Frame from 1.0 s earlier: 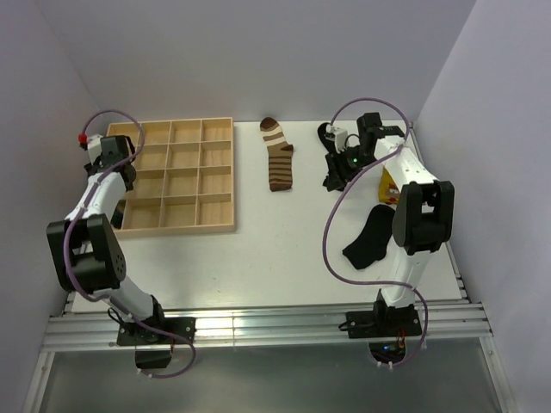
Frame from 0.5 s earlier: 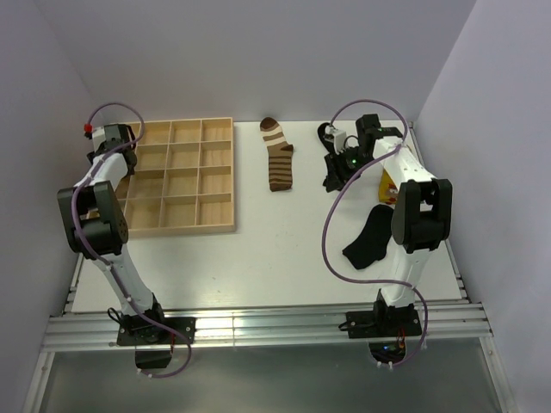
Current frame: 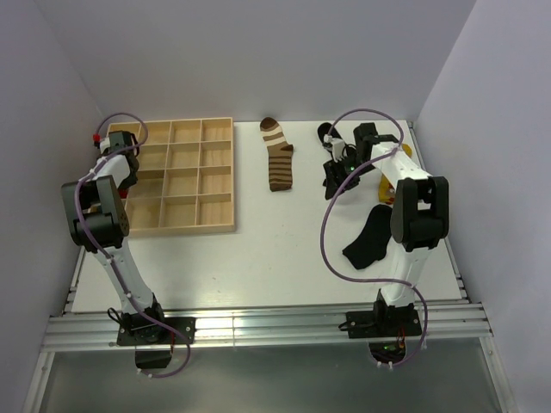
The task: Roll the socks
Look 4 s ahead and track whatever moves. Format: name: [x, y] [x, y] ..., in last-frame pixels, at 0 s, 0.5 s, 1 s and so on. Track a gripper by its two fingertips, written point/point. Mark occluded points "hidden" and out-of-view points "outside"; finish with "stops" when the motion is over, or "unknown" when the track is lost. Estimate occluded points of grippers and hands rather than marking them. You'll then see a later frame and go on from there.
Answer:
robot's left gripper: [113, 192]/[121, 189] [118, 193]/[124, 189] [118, 194]/[124, 189] [115, 196]/[125, 188] [112, 196]/[124, 187] [101, 181]/[114, 172] [97, 148]/[111, 138] [226, 136]/[242, 135] [249, 157]/[264, 159]
robot's right gripper: [326, 198]/[334, 194] [326, 203]/[334, 199] [326, 203]/[334, 198] [327, 206]/[334, 201] [327, 206]/[334, 201] [328, 203]/[335, 199] [329, 199]/[337, 194] [340, 168]/[353, 161] [342, 162]/[358, 154]

